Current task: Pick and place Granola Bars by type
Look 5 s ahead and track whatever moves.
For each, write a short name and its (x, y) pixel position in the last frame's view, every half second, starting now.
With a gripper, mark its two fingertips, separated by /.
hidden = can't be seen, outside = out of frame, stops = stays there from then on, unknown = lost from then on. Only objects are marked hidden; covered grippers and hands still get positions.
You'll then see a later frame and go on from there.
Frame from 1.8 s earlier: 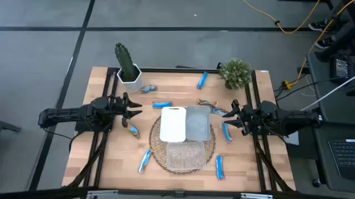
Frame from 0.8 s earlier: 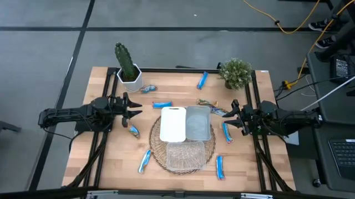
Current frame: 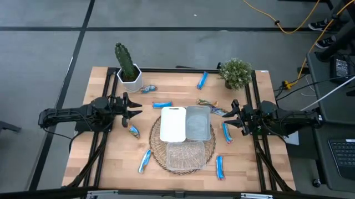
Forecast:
robot's left gripper: (143, 107)/(143, 111) (143, 107)/(143, 111) (143, 107)/(143, 111) (141, 102)/(141, 107) (131, 86)/(131, 90) (122, 72)/(124, 75) (139, 49)/(144, 54) (151, 65)/(155, 73) (153, 78)/(157, 86) (152, 83)/(154, 91) (152, 85)/(154, 92)
robot's right gripper: (225, 122)/(223, 117) (225, 122)/(223, 117) (225, 122)/(223, 117) (225, 120)/(223, 115) (227, 110)/(227, 105) (228, 101)/(229, 97) (227, 97)/(228, 92) (222, 100)/(223, 95) stops

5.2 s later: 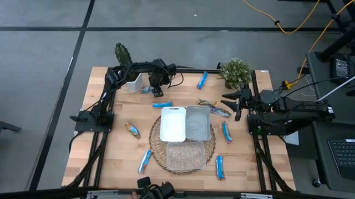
blue and silver granola bar: (148, 89) (149, 90) (159, 76) (164, 86) (169, 96) (174, 103) hidden (180, 130) stops
robot's left gripper: (152, 87)/(154, 93) (153, 90)/(154, 92) (169, 76)/(170, 78) (153, 59)/(154, 61) (183, 82)/(183, 85) (176, 113)/(176, 116) (175, 122)/(175, 124) (177, 116)/(178, 123) (163, 117)/(164, 125) (134, 114)/(135, 122) (133, 123)/(134, 131)

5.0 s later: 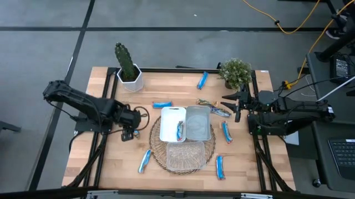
gold and blue granola bar: (133, 130) (133, 130) hidden hidden hidden (144, 111) hidden hidden hidden (192, 160) (190, 160)
robot's left gripper: (133, 123)/(134, 131) (134, 125)/(135, 136) (135, 128)/(135, 138) (140, 132)/(140, 133) (152, 115)/(153, 115) (149, 113)/(149, 113) (189, 116)/(189, 116) (190, 136)/(190, 136) (187, 158)/(187, 158) (187, 157)/(187, 159) (182, 151)/(182, 156)

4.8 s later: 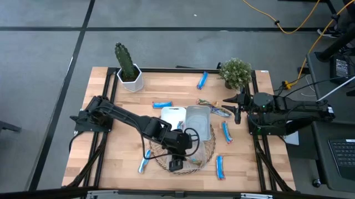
light blue and gold granola bar: (145, 161) (145, 161) (145, 161) (145, 161) (145, 161) hidden hidden hidden hidden (160, 126) (175, 111)
robot's left gripper: (185, 154)/(186, 160) (169, 135)/(169, 141) (142, 110)/(142, 116) (146, 130)/(148, 135) (146, 144)/(149, 147) (143, 154)/(149, 160) (144, 161)/(150, 166) (143, 160)/(144, 161) (149, 157)/(149, 157) (153, 121)/(153, 121) (165, 112)/(165, 112)

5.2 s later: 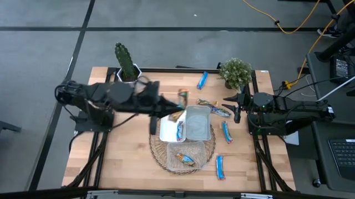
light blue and gold granola bar: (181, 106) (196, 127) (191, 145) hidden (188, 152) (190, 158) stops
robot's left gripper: (181, 110)/(181, 110) (194, 132)/(194, 132) (188, 151)/(188, 151) (184, 149)/(184, 149) (186, 148)/(187, 152) (195, 131)/(197, 139) (144, 83)/(148, 91) (133, 61)/(137, 69) (150, 62)/(152, 68) (157, 90)/(158, 94) (158, 99)/(159, 105)

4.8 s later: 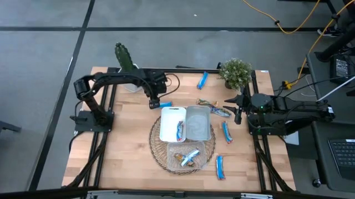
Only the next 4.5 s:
bright blue granola bar: (162, 104) (162, 104) (163, 105) (157, 87) (150, 69) (159, 79) (174, 99) (176, 109) (174, 117) (172, 127)
robot's left gripper: (157, 98)/(158, 103) (158, 100)/(158, 106) (157, 103)/(158, 109) (159, 95)/(160, 95) (160, 71)/(160, 72) (155, 80)/(155, 81) (174, 102)/(174, 103) (171, 116)/(172, 117) (171, 121)/(172, 123) (178, 115)/(179, 120)

